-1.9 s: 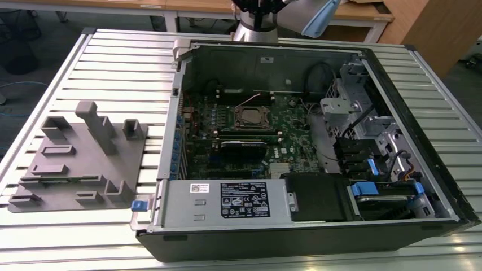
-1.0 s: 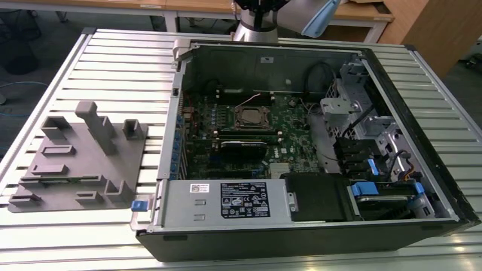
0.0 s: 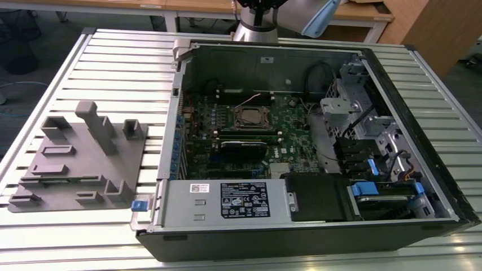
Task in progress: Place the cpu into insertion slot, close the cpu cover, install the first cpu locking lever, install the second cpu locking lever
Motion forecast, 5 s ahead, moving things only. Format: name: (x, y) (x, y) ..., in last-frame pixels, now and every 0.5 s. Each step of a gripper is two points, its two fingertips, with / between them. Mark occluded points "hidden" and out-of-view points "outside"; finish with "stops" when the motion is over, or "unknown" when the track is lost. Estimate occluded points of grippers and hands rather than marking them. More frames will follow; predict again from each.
gripper: (257, 34)/(256, 34) (257, 36)/(257, 36) (256, 39)/(256, 39) (256, 44)/(256, 44) (256, 48)/(255, 48) (255, 52)/(255, 52) (255, 53)/(255, 53) (255, 55)/(255, 55) (254, 59)/(254, 59) stops

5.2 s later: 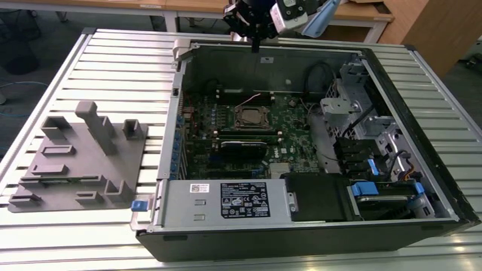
gripper: (254, 59)/(254, 59) (254, 60)/(254, 60) (254, 62)/(254, 62) (254, 62)/(254, 62) (254, 64)/(254, 64) (253, 66)/(253, 66) (253, 66)/(253, 66) (253, 68)/(253, 68) (253, 68)/(253, 68) (253, 71)/(253, 71) (252, 73)/(252, 73)

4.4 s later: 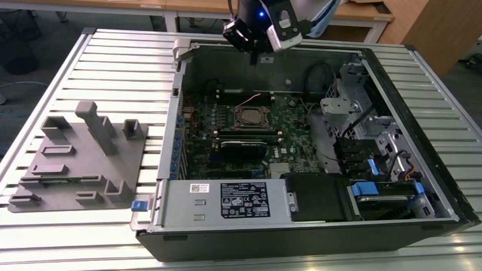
gripper: (253, 70)/(253, 70) (252, 73)/(252, 73) (252, 76)/(252, 76) (251, 79)/(251, 79) (251, 82)/(251, 82) (251, 84)/(251, 84) (250, 87)/(250, 87) (250, 89)/(250, 89) (249, 90)/(249, 90) stops

